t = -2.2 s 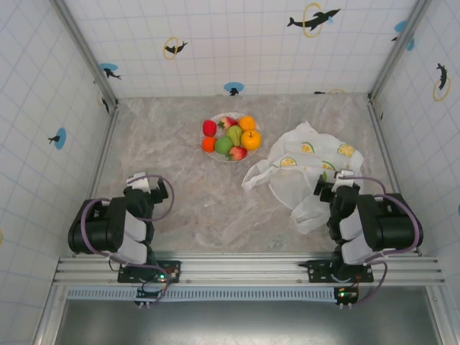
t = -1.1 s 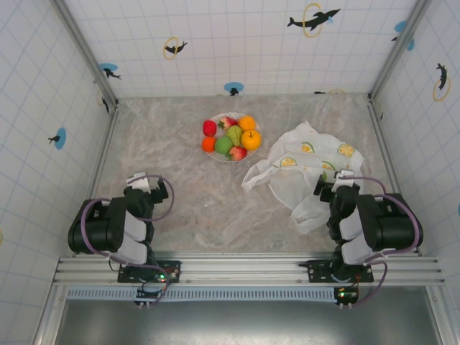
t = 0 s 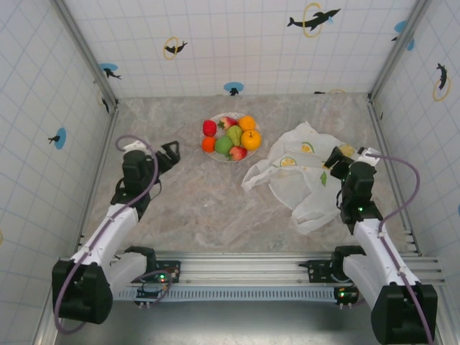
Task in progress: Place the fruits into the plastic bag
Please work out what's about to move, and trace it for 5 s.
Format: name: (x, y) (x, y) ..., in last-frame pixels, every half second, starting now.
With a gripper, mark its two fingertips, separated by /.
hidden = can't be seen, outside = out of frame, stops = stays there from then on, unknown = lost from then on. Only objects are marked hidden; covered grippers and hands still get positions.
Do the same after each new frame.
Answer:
white plastic bag with lemon print: (309, 174) (309, 174) (309, 174) (304, 176) (302, 181) (299, 176) (294, 172) (283, 178) (284, 179) (284, 173) (284, 171)
robot's left gripper: (159, 154)/(176, 143) (220, 176)/(240, 182) (245, 182)/(255, 189) (256, 173)/(256, 173) (252, 182)/(252, 182) (246, 176)/(246, 176) (236, 152)/(251, 157) (208, 174)/(229, 176) (214, 189)/(233, 190) (227, 188)/(244, 193) (254, 175)/(254, 175)
robot's right gripper: (335, 148)/(360, 160) (298, 176)/(323, 180) (299, 178)/(325, 181) (297, 176)/(323, 172) (284, 179)/(308, 167) (299, 167)/(301, 165) (301, 160)/(301, 160) (296, 163)/(296, 163) (298, 157)/(298, 157) (299, 152)/(299, 152) (305, 155)/(305, 155)

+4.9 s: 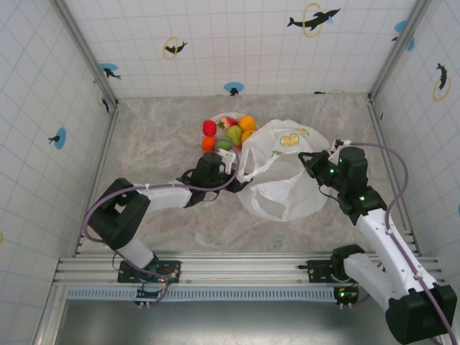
white plastic bag with lemon print: (284, 171) (285, 170) (288, 177) (302, 188) (304, 183) (305, 182) (303, 181) (298, 179) stops
robot's left gripper: (246, 177)/(252, 179) (246, 188)/(246, 188) (242, 192)/(248, 193) (240, 181)/(254, 186) (238, 166)/(254, 169) (222, 177)/(238, 181) (199, 152)/(217, 151) (195, 137)/(212, 135) (200, 125)/(217, 124) (200, 127)/(216, 127) (203, 128)/(215, 128)
robot's right gripper: (299, 154)/(299, 154) (320, 143)/(320, 143) (318, 156)/(318, 156) (311, 167)/(311, 167) (315, 170)/(315, 170) (310, 169)/(310, 169) (308, 168)/(308, 168) (306, 164)/(306, 164) stops

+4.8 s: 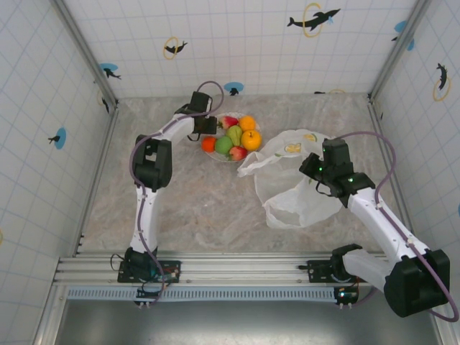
white plastic bag with lemon print: (295, 178) (295, 178) (291, 176) (287, 176) (286, 178) (292, 183) (291, 185) (287, 184) (289, 183) stops
red fruit: hidden hidden (211, 163) (243, 202) (263, 180) (261, 174) (266, 175) (279, 181) (286, 180) stops
robot's left gripper: (203, 128)/(215, 128) (199, 121)/(212, 121) (206, 174)/(218, 176) (240, 201)/(250, 210) (264, 178)/(275, 187) (274, 173)/(285, 181) (258, 171)/(269, 178) (277, 176)/(289, 186) (270, 168)/(285, 180) (236, 181)/(253, 187) (253, 194)/(254, 194)
robot's right gripper: (303, 162)/(303, 162) (303, 162)/(303, 162) (301, 160)/(301, 160) (294, 158)/(294, 158) (290, 159)/(290, 159) (298, 167)/(298, 167) (289, 173)/(289, 173) (282, 171)/(282, 171) (295, 171)/(295, 171) stops

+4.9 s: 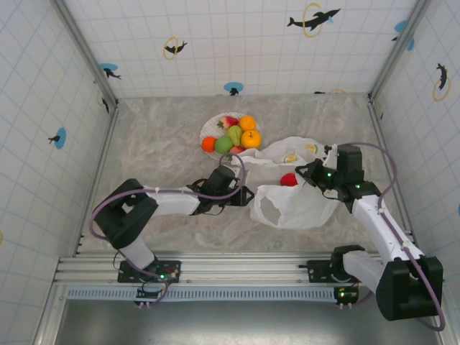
robot's left gripper: (244, 195)/(253, 196) (264, 184)/(264, 184) (257, 181)/(262, 182) (219, 162)/(233, 166) (193, 143)/(210, 140) (197, 138)/(214, 135) (199, 140)/(215, 139) (199, 141)/(215, 140) (198, 142)/(215, 142) (200, 143)/(213, 142) (190, 146)/(203, 145)
robot's right gripper: (296, 169)/(296, 169) (314, 160)/(314, 160) (318, 163)/(318, 163) (315, 162)/(315, 162) (312, 161)/(312, 161) stops

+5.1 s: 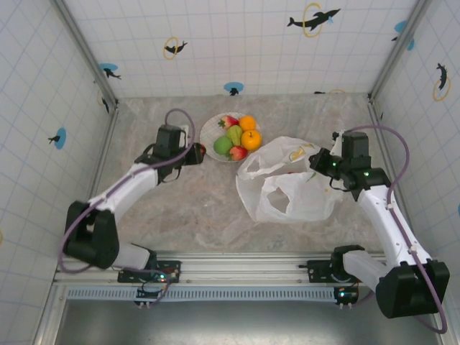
small dark orange tangerine: (199, 150) (225, 196) (245, 216) (255, 197) (260, 185) (265, 175) (279, 178) (280, 180) (282, 181) (281, 182) (277, 189)
robot's left gripper: (192, 152)/(205, 150) (221, 195)/(232, 199) (242, 213)/(251, 222) (253, 190)/(264, 198) (265, 180)/(279, 188) (257, 171)/(271, 176) (269, 174)/(285, 181) (255, 175)/(272, 183) (223, 182)/(241, 187) (243, 199)/(247, 199) (261, 184)/(261, 184)
robot's right gripper: (310, 158)/(310, 158) (307, 155)/(307, 155) (303, 156)/(303, 156) (301, 159)/(301, 159) (294, 165)/(294, 165) (292, 163)/(292, 163) (290, 163)/(290, 163) (301, 166)/(301, 166) (303, 165)/(303, 165) (303, 166)/(303, 166) (322, 155)/(322, 155)

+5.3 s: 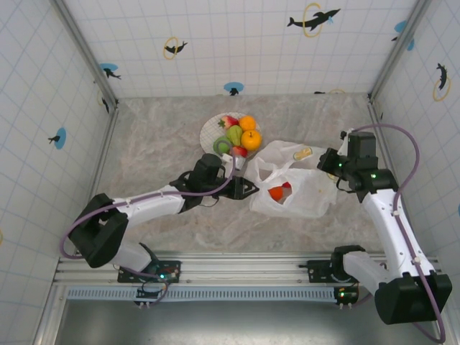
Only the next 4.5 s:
red fruit: (286, 188) (285, 189) (285, 188) (285, 188) (285, 188) (285, 188) (285, 188) (285, 185) (286, 180) (287, 175)
round green fruit: (222, 146) (222, 146) (222, 146) (222, 146) (222, 146) (221, 158) (220, 170) (224, 179) (236, 186) (246, 191)
robot's left gripper: (252, 187)/(258, 188) (213, 156)/(228, 156) (207, 140)/(225, 139) (214, 138)/(232, 140) (215, 144)/(232, 145) (213, 142)/(225, 142) (201, 148)/(214, 148) (227, 188)/(236, 195) (249, 194)/(257, 202) (236, 195)/(246, 202)
robot's right gripper: (321, 158)/(321, 158) (319, 160)/(319, 160) (317, 157)/(317, 157) (316, 157)/(316, 157) (316, 157)/(316, 157) (316, 158)/(316, 158) (315, 160)/(315, 160) (311, 155)/(311, 155) (304, 157)/(304, 157) (306, 159)/(306, 159)

